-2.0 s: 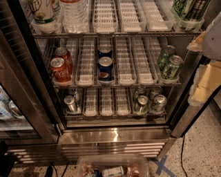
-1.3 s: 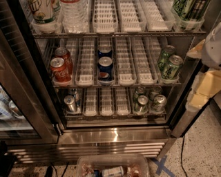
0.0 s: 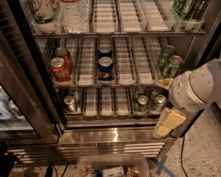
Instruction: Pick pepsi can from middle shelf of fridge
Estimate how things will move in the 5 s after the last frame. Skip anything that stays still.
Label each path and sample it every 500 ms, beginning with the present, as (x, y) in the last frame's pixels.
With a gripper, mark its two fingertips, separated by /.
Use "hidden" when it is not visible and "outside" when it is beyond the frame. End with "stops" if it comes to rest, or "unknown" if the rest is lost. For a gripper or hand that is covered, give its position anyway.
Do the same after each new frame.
robot gripper: (155, 83)/(156, 136) (145, 85)/(142, 136) (123, 78)/(115, 122) (126, 81)/(112, 125) (127, 79)/(108, 120) (128, 74)/(103, 113) (129, 70)/(98, 105) (128, 69)/(97, 104) (127, 67)/(94, 100) (124, 66)/(87, 95) (122, 65)/(81, 90)

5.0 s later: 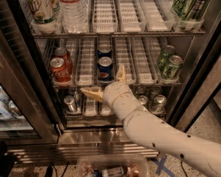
robot gripper: (122, 65)/(81, 90) (121, 65)/(85, 86) (121, 64)/(89, 82) (120, 64)/(92, 79) (121, 65)/(92, 80) (120, 65)/(92, 79) (118, 65)/(92, 77) (118, 64)/(93, 74) (115, 63)/(95, 71) (114, 63)/(94, 71) (112, 61)/(93, 69)

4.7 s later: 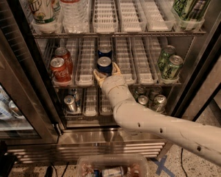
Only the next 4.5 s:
blue Pepsi can: (104, 69) (103, 66) (102, 64) (101, 63) (103, 65) (109, 72) (110, 78) (107, 80) (111, 84) (118, 87)
robot gripper: (113, 63)/(94, 71) (112, 59)/(93, 68) (111, 56)/(92, 66) (110, 56)/(91, 66) (112, 57)/(92, 67) (117, 63)/(96, 73) (119, 68)/(98, 78) (116, 69)/(95, 80) (120, 72)/(99, 84) (126, 74)/(106, 87)

